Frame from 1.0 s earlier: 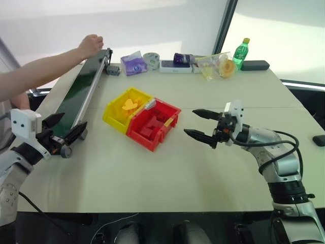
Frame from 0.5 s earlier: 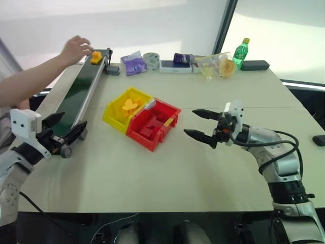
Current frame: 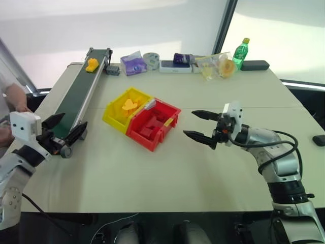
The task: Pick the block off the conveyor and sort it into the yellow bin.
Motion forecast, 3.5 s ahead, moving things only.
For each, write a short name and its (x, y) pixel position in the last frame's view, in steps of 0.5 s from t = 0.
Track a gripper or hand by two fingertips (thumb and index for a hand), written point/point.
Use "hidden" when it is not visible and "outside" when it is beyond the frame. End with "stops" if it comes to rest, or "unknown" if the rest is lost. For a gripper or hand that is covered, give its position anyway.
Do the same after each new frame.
yellow toy block: (92, 65) (89, 74) (83, 84) (77, 97) (67, 111) (59, 122) (74, 113) (113, 94)
left gripper: (66, 113)/(87, 121) (10, 147)/(42, 148) (9, 146)/(42, 143) (18, 134)/(49, 135) (41, 114)/(64, 119) (53, 119)/(71, 122) (72, 109)/(87, 111) (110, 90)/(123, 92)
hand on the left: (21, 113)/(32, 113) (20, 114)/(31, 111) (20, 118)/(30, 115) (20, 118)/(30, 115) outside outside outside (20, 120)/(28, 117)
hand on the right: (14, 129)/(17, 135) (23, 125)/(23, 130) (21, 128)/(22, 133) (22, 128)/(21, 133) outside outside outside (20, 130)/(19, 135)

